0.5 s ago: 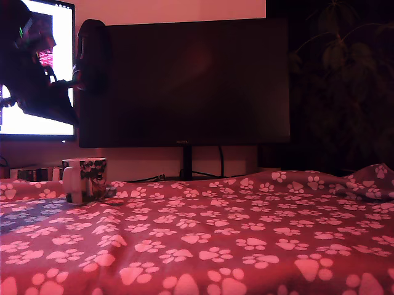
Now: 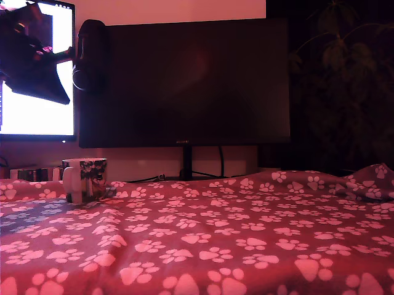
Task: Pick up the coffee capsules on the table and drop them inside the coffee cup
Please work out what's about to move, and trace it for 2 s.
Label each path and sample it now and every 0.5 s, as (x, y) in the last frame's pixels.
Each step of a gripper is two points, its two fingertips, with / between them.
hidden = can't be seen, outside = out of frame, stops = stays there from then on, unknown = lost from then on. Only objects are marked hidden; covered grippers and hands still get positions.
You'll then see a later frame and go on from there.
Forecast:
gripper: (71, 105)/(72, 105) (49, 112)/(49, 112) (12, 127)/(12, 127) outside outside

